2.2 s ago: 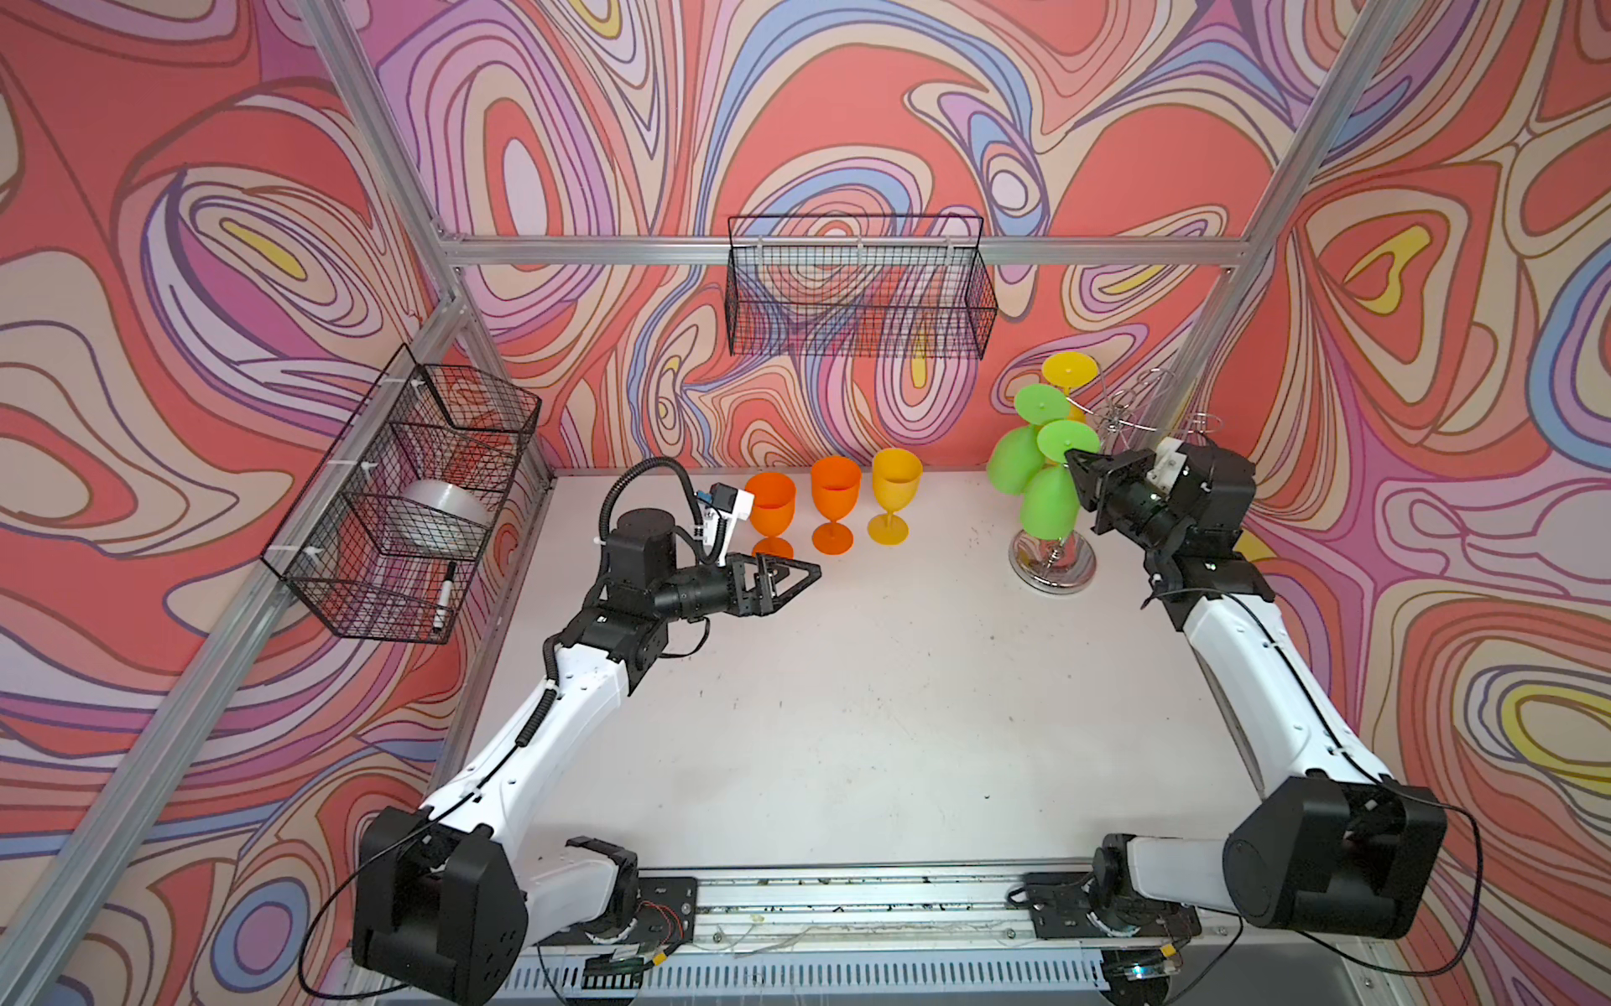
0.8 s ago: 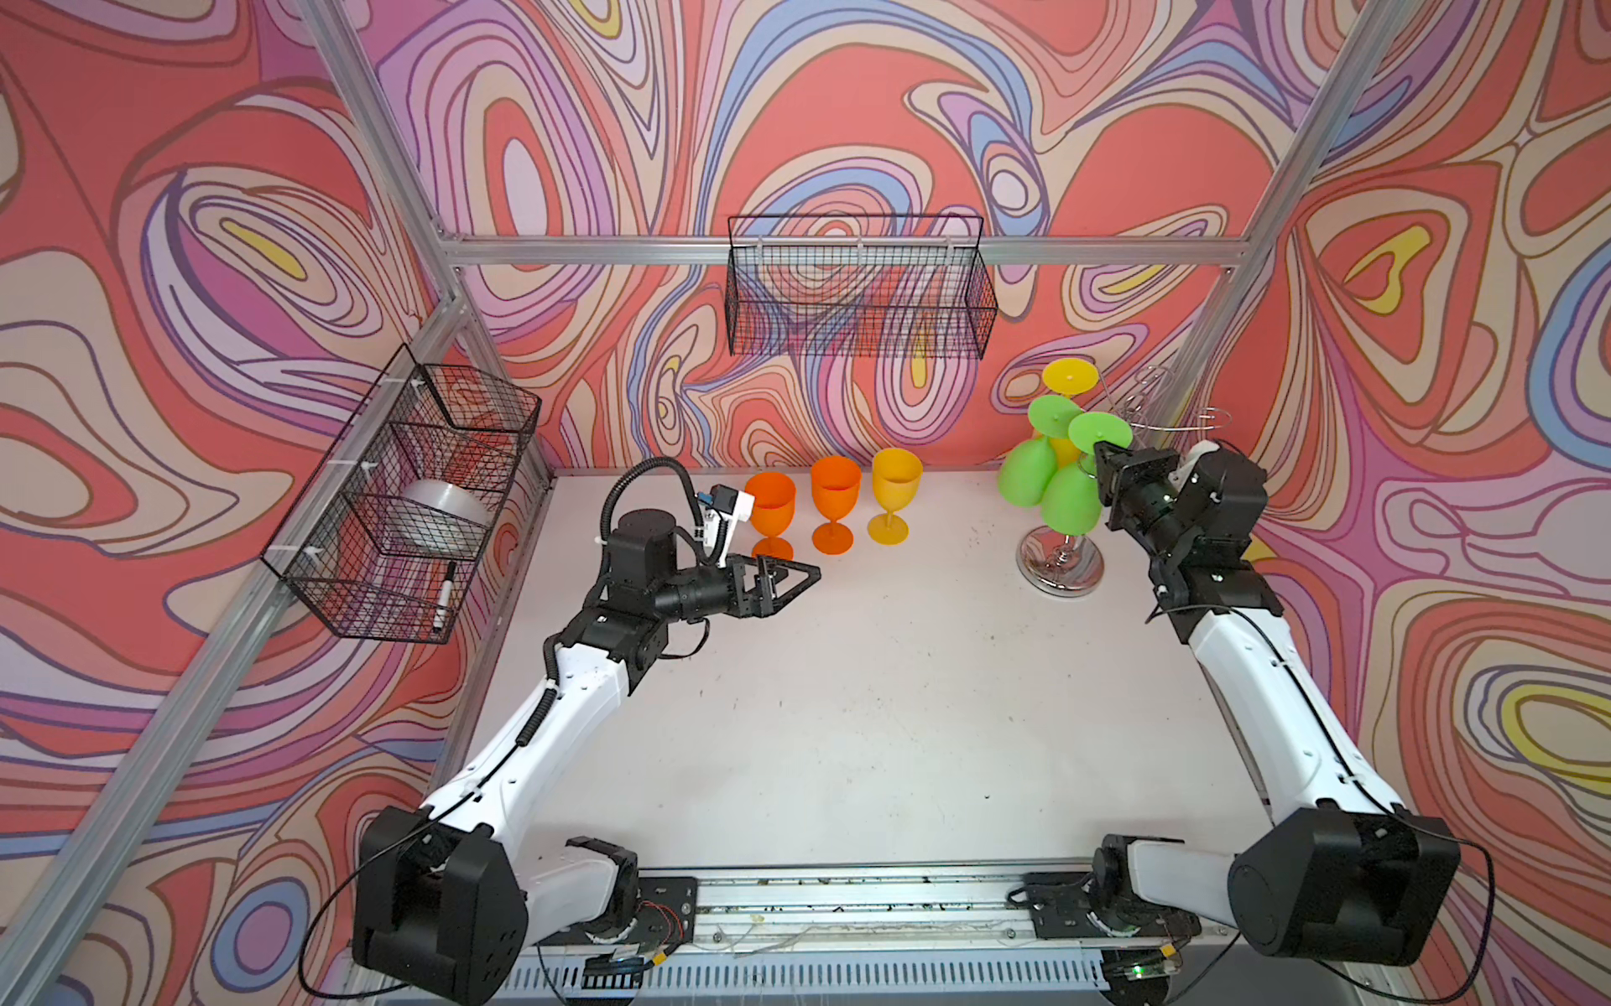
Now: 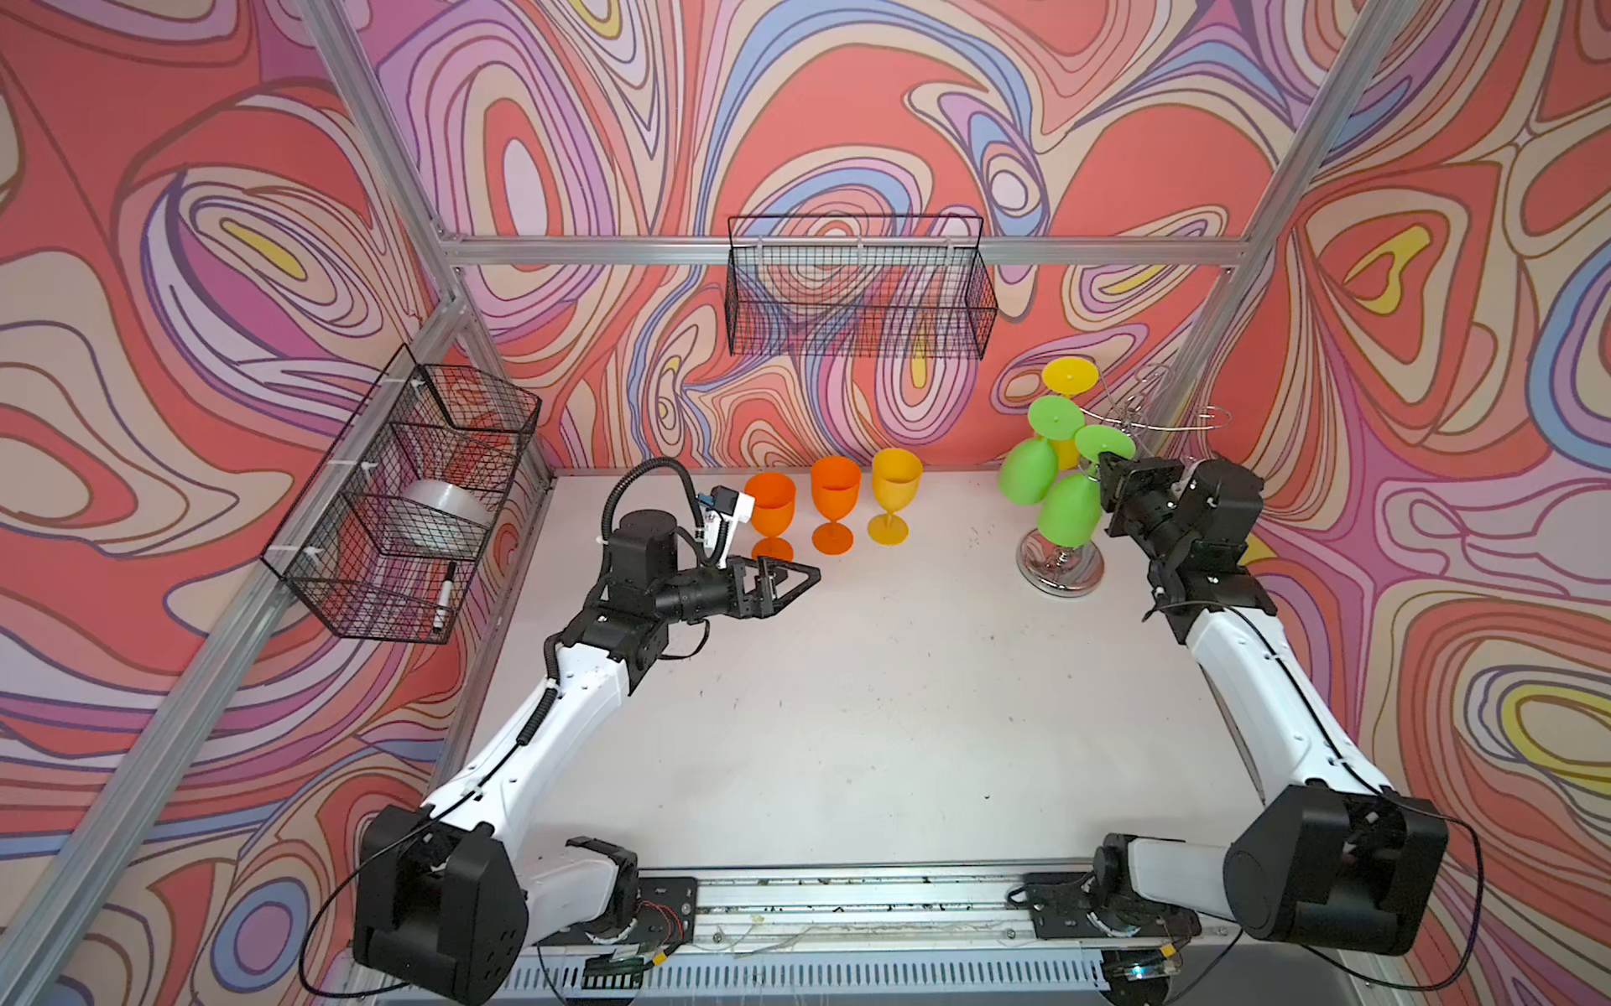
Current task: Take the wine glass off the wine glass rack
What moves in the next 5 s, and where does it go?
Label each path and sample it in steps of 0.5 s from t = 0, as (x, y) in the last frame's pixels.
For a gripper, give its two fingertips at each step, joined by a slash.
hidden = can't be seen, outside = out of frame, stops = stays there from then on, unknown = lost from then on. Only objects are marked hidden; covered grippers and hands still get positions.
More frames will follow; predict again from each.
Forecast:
green wine glass: (1080, 493) (1087, 495) (1096, 496) (1100, 500) (1092, 493) (1050, 473) (1050, 456) (1059, 459) (1073, 462) (1084, 474) (1046, 500)
yellow wine glass: (1060, 423) (1062, 423) (1056, 428) (1050, 430) (1050, 430) (1082, 415) stops
robot's right gripper: (1106, 454)/(1106, 454) (1115, 457)/(1115, 457) (1127, 461)/(1127, 461) (1129, 465)/(1129, 465) (1116, 458)/(1116, 458) (1064, 437)/(1064, 437) (1064, 418)/(1064, 418) (1072, 423)/(1072, 423) (1089, 426)/(1089, 426) (1104, 436)/(1104, 436) (1055, 465)/(1055, 465)

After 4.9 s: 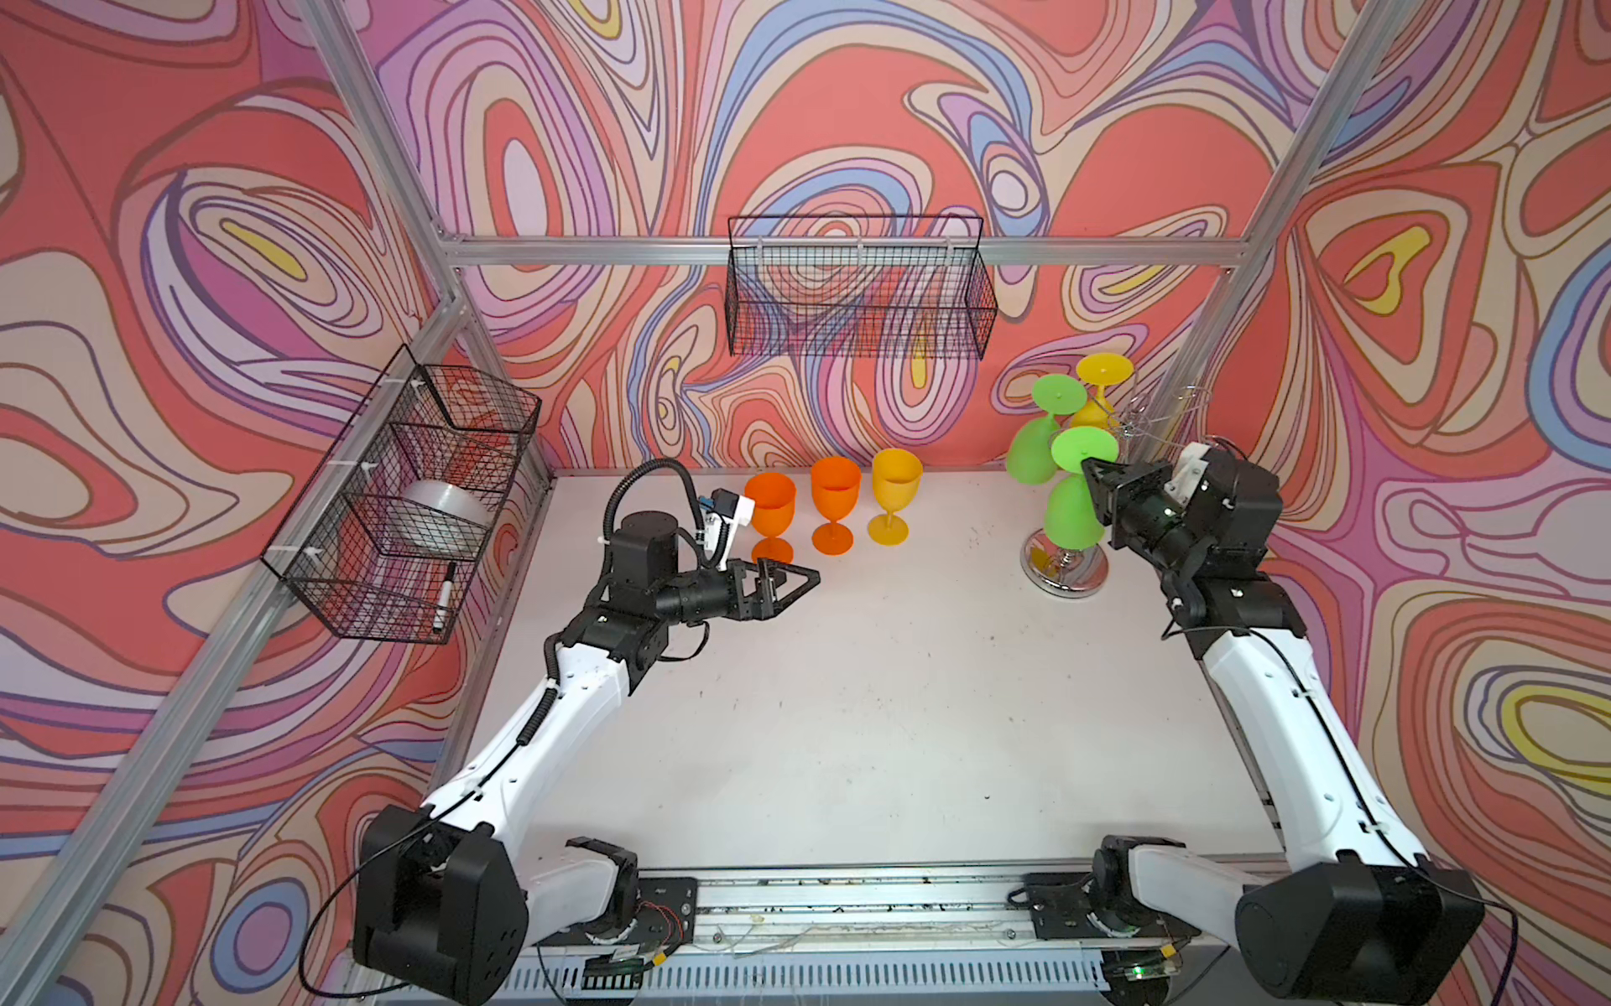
green wine glass: (1077, 495) (955, 511) (904, 512) (858, 513) (848, 514) (843, 537) (845, 555) (848, 558) (865, 557) (891, 560) (908, 556)
robot's left gripper: (787, 577)/(817, 579) (773, 569)/(809, 563) (751, 578)/(784, 547) (772, 598)/(793, 559) (802, 593)/(807, 582) (801, 600)/(802, 599) (788, 606)/(788, 604) (786, 599)/(787, 598) (772, 600)/(784, 586) (711, 586)/(760, 561) (712, 590)/(761, 565)
robot's right gripper: (1084, 461)/(1084, 461) (924, 526)/(924, 526) (860, 612)/(860, 612) (839, 600)/(839, 600) (831, 594)/(831, 594) (824, 596)/(845, 563) (836, 542)/(857, 523) (848, 545)/(862, 537) (854, 548)/(854, 548) (875, 560)/(875, 560) (889, 551)/(889, 551)

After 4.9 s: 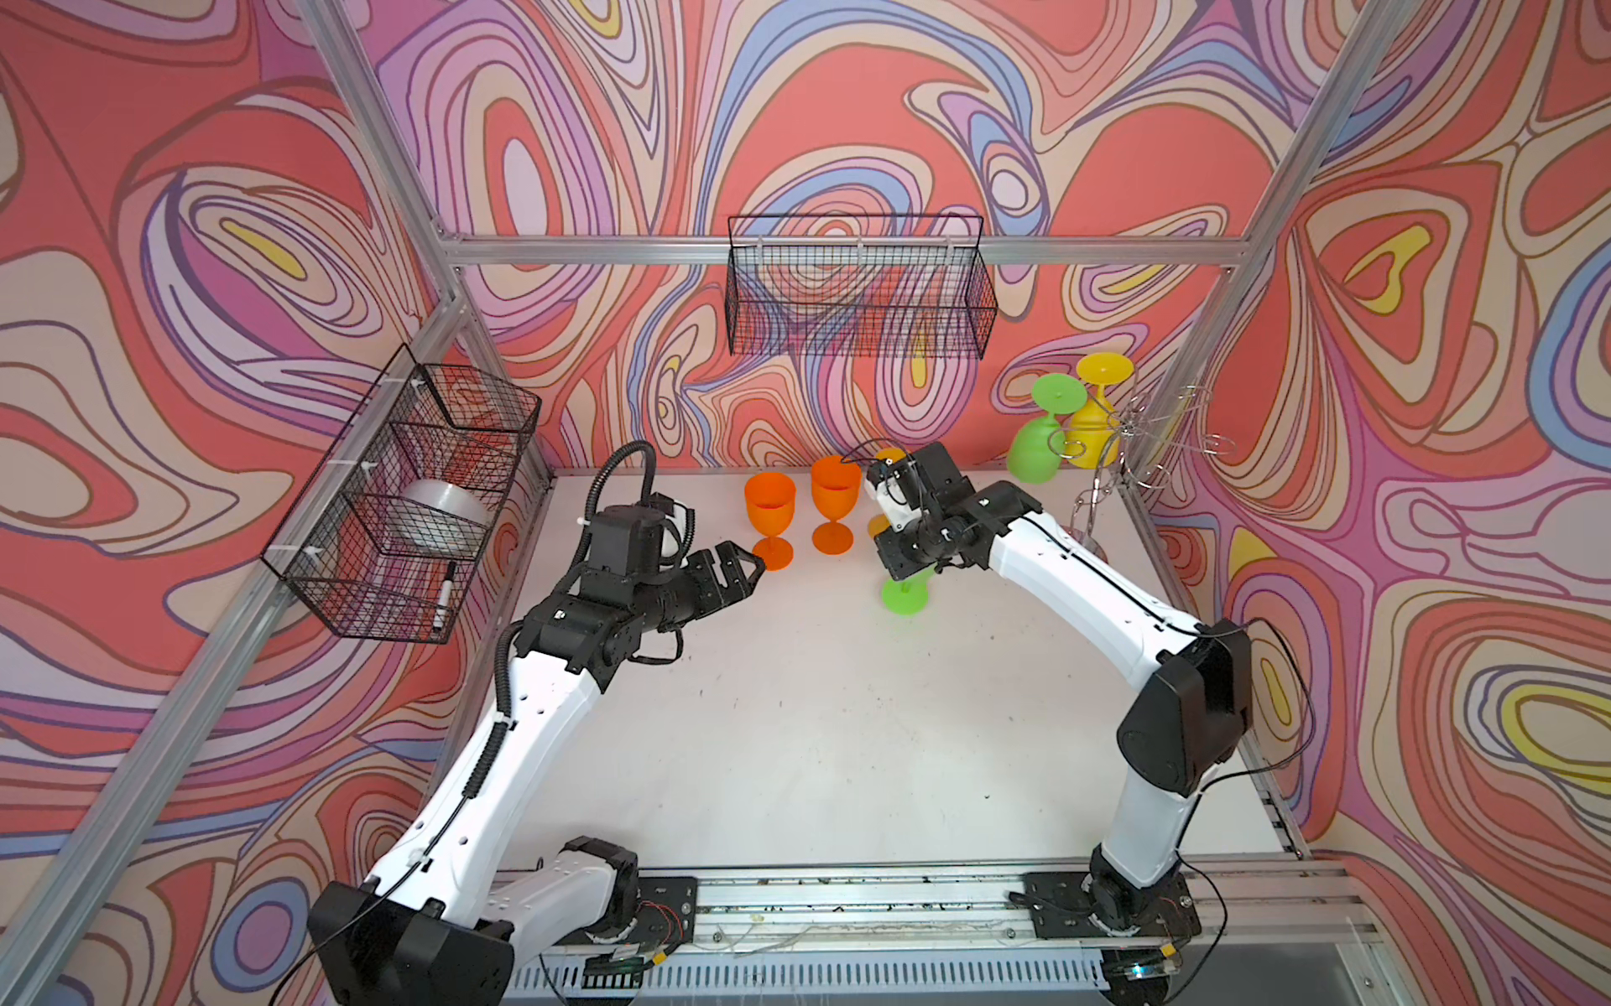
robot's left gripper: (712, 589)/(761, 565) (715, 591)/(764, 567) (718, 590)/(767, 565) (715, 578)/(771, 561) (770, 553)/(825, 562) (793, 579)/(843, 608) stops
robot's right gripper: (889, 552)/(889, 552) (879, 552)/(879, 552) (871, 553)/(888, 543) (915, 499)/(946, 482) (1055, 409)/(1088, 420) (1097, 391)/(1110, 415) (1084, 388)/(1091, 411) (1077, 389)/(1081, 411) (1071, 386)/(1073, 400) (1071, 382)/(1071, 383) (1074, 381)/(1074, 381)

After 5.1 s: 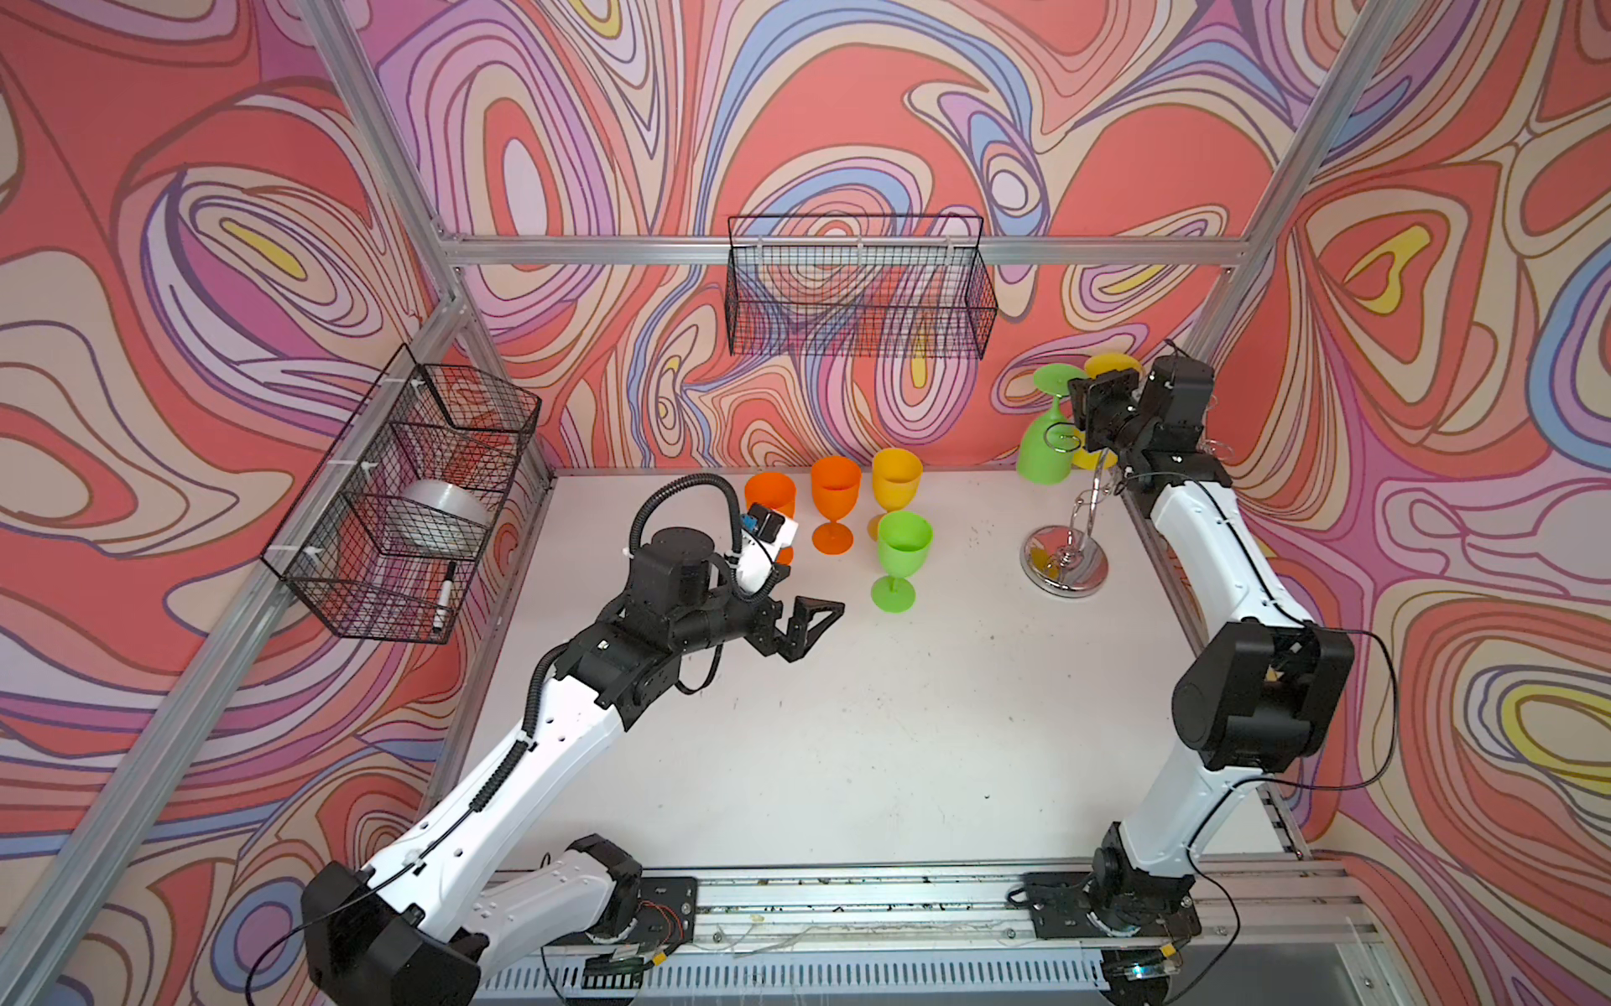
green wine glass: (1047, 430) (1051, 428) (1058, 410) (1062, 403) (1058, 407) (1060, 406) (1064, 405) (1065, 421) (1063, 427) (1026, 428) (969, 432)
robot's right gripper: (1074, 381)/(1074, 381) (1076, 381)/(1076, 381) (1087, 358)/(1087, 358) (1083, 351)/(1083, 351) (1075, 353)/(1075, 353) (1066, 356)/(1066, 356) (1079, 352)/(1079, 352) (1085, 363)/(1085, 363) (1084, 378)/(1084, 378) (1048, 382)/(1048, 382) (967, 392)/(967, 392)

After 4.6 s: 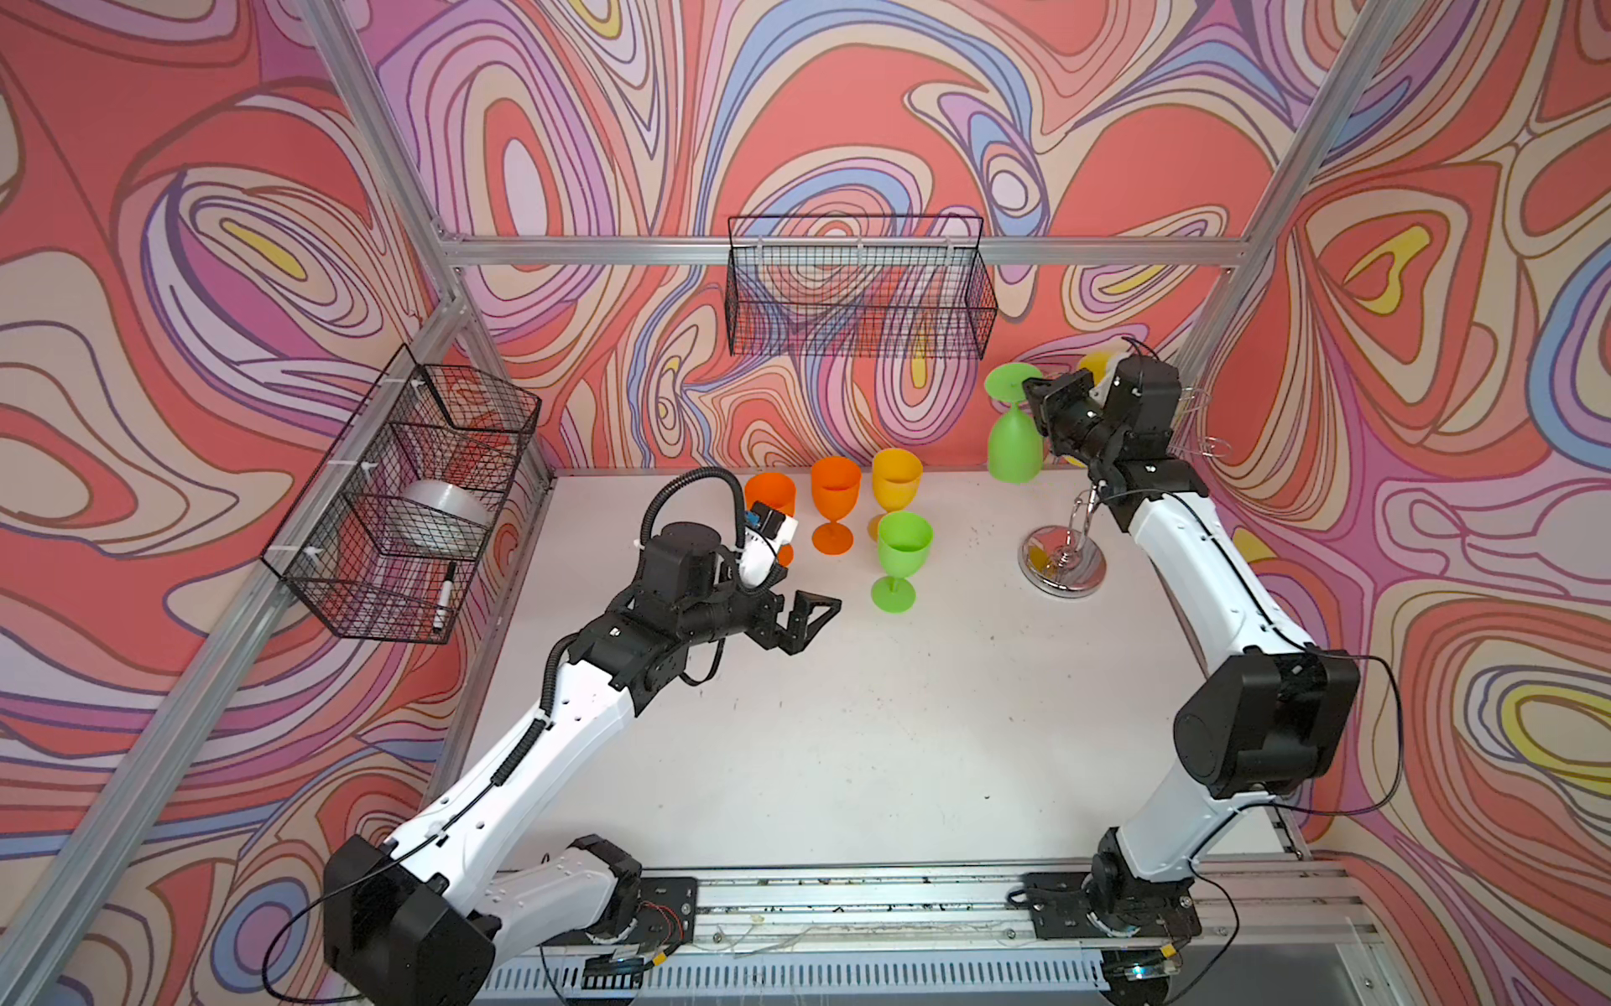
green wine glass: (1014, 428) (952, 434) (900, 476) (868, 494) (850, 489) (839, 503) (837, 526) (834, 548) (833, 553) (837, 562) (842, 566)
robot's left gripper: (788, 573)/(837, 604) (762, 560)/(813, 578) (727, 559)/(776, 539) (760, 582)/(784, 541) (788, 577)/(797, 545) (799, 564)/(799, 562) (771, 588)/(772, 586) (772, 583)/(773, 582) (765, 587)/(771, 579) (709, 627)/(751, 586) (705, 634)/(747, 593)
robot's right gripper: (1027, 381)/(1027, 381) (950, 404)/(950, 404) (870, 533)/(870, 533) (840, 567)/(840, 567) (816, 569)/(816, 569) (807, 585)/(812, 570) (837, 507)/(857, 485) (831, 553)/(843, 543) (833, 552)/(833, 552) (827, 566)/(827, 566) (822, 569)/(822, 569)

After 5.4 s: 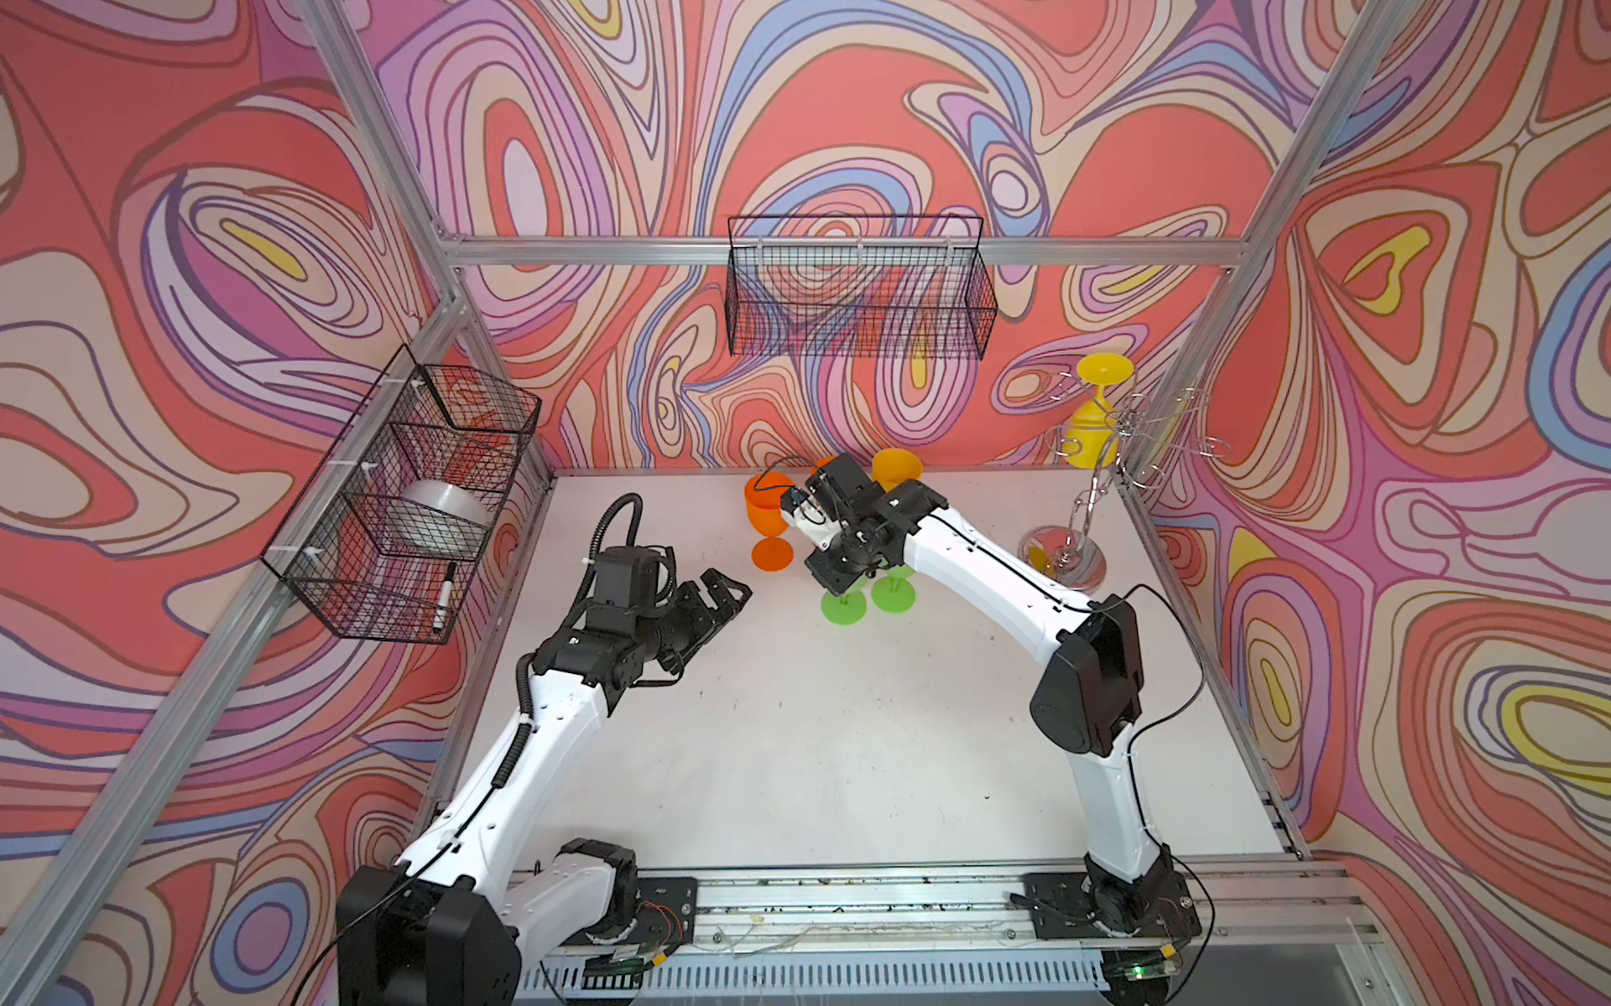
yellow wine glass: (1092, 417) (1092, 417) (1092, 417) (1092, 417) (1092, 417) (1092, 417) (1092, 417) (1043, 425) stops
robot's left gripper: (706, 634)/(747, 592) (681, 580)/(728, 543) (677, 532)/(740, 520) (795, 540)/(851, 587) (809, 556)/(861, 604) stops
robot's right gripper: (825, 570)/(825, 570) (816, 568)/(834, 550) (974, 379)/(1011, 373) (1178, 367)/(1188, 395) (1156, 353)/(1168, 375) (1063, 403)/(1081, 419) (1063, 446)/(1084, 462) (1159, 444)/(1180, 465) (1089, 422)/(1109, 438) (1033, 437)/(1053, 452) (1082, 435)/(1104, 454)

